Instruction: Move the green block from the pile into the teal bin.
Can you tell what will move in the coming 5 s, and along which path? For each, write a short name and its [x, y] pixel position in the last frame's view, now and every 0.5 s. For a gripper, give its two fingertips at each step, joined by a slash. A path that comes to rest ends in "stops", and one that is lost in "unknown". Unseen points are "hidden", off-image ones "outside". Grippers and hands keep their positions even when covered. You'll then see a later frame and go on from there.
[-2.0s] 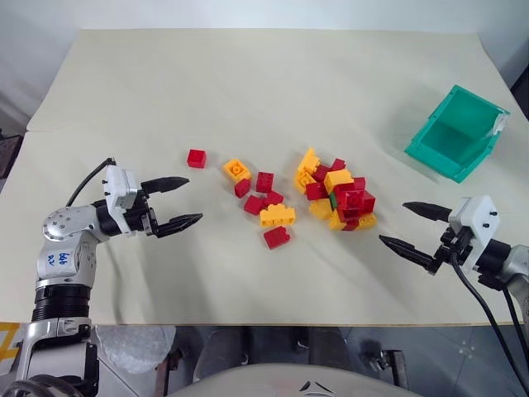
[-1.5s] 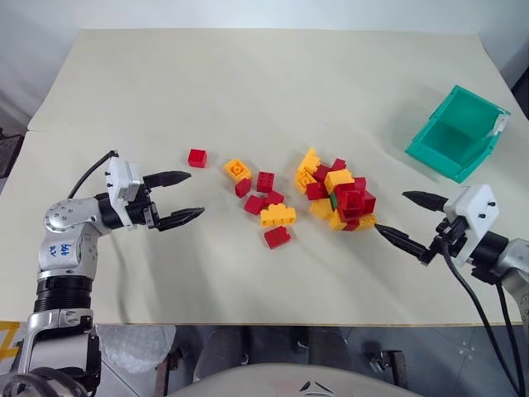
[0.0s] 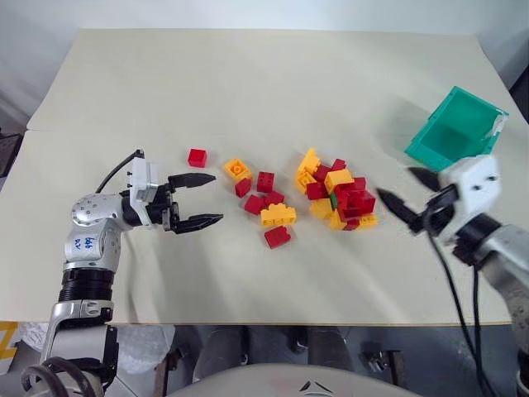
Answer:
green block: [341, 199] [341, 199] [341, 199] [341, 199] [341, 199] [341, 199] [341, 199] [341, 199] [335, 198] [330, 197] [328, 197]
yellow rectangular block: [338, 180] [338, 180] [339, 179] [341, 175] [342, 171] [342, 171] [342, 171] [342, 171] [352, 165] [362, 159] [371, 158]
yellow square block: [320, 208] [320, 208] [320, 208] [320, 208] [320, 208] [320, 208] [320, 208] [320, 208] [315, 212] [310, 217] [308, 218]
small yellow block: [336, 219] [336, 219] [336, 219] [336, 219] [336, 219] [336, 219] [336, 219] [336, 221] [355, 212] [374, 203] [380, 201]
long red block: [320, 190] [320, 190] [321, 190] [325, 188] [327, 187] [327, 187] [327, 187] [327, 187] [329, 184] [330, 181] [331, 179]
red square block: [352, 201] [352, 201] [358, 202] [374, 206] [388, 210] stops
small red block: [365, 201] [365, 201] [372, 199] [387, 194] [404, 194] [404, 194] hidden hidden hidden hidden hidden
left gripper: [217, 178]/[223, 216] [216, 165]/[224, 203] [218, 162]/[227, 201] [226, 165]/[234, 205] [235, 168]/[241, 208] [234, 170]/[240, 210] [237, 165]/[244, 205] [236, 170]/[245, 211] [243, 170]/[250, 212] [249, 170]/[256, 212] [252, 169]/[259, 211]
right gripper: [407, 168]/[376, 189] [409, 171]/[381, 187] [371, 175]/[364, 183] [374, 181]/[370, 186] [383, 189]/[380, 191] [470, 213]/[436, 245] [375, 170]/[349, 198] [350, 178]/[331, 208] [361, 177]/[345, 199] [371, 176]/[358, 190] [368, 181]/[356, 193]

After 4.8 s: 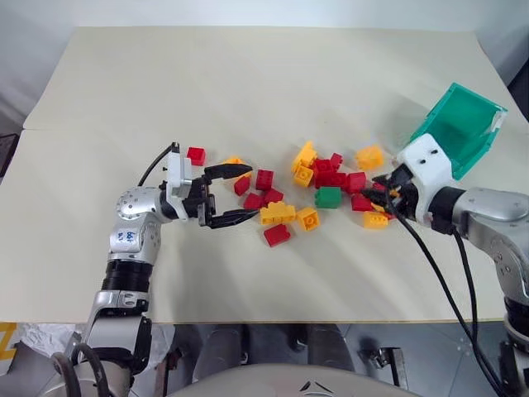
green block: [328, 197] [328, 197] [328, 197] [328, 197] [328, 197] [328, 197] [328, 198] [327, 192] [344, 186] [339, 206] [323, 225]
small yellow block: [381, 201] [378, 201] [375, 201] [367, 199] [356, 200] [348, 200] [347, 203] stops
long red block: [331, 179] [331, 179] [331, 179] [331, 179] [331, 179] [331, 179] [329, 178] [328, 173] [344, 165] [343, 182] [329, 202]
left gripper: [253, 168]/[260, 211] [251, 169]/[259, 212] [250, 171]/[259, 213] [249, 171]/[259, 212] [249, 170]/[259, 211] [249, 169]/[260, 208] [246, 169]/[258, 209] [246, 168]/[258, 208] [259, 161]/[270, 203] [263, 160]/[275, 202] [259, 162]/[272, 203]
right gripper: [372, 179]/[360, 191] [363, 184]/[351, 196] [354, 189]/[341, 200] [359, 178]/[341, 191] [358, 169]/[334, 193] [351, 170]/[326, 202] [341, 179]/[318, 215] [335, 178]/[316, 206] [349, 172]/[334, 195] [351, 182]/[334, 212] [335, 199]/[321, 235]

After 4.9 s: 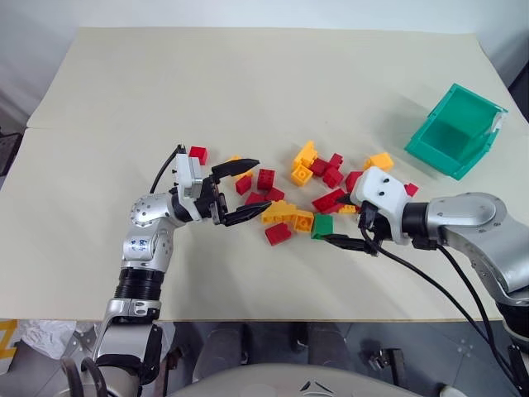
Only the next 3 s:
green block: [322, 227] [324, 220] [325, 214] [369, 178] [458, 117] [453, 125] [450, 130]
left gripper: [260, 161]/[272, 203] [258, 163]/[270, 204] [257, 164]/[269, 205] [275, 153]/[289, 193] [317, 123]/[336, 162] [258, 142]/[276, 176] [207, 159]/[226, 189]
right gripper: [336, 199]/[322, 237] [333, 198]/[320, 231] [330, 197]/[319, 225] [369, 168]/[363, 190] [451, 106]/[450, 132] [425, 147]/[412, 177] [412, 184]/[393, 218]

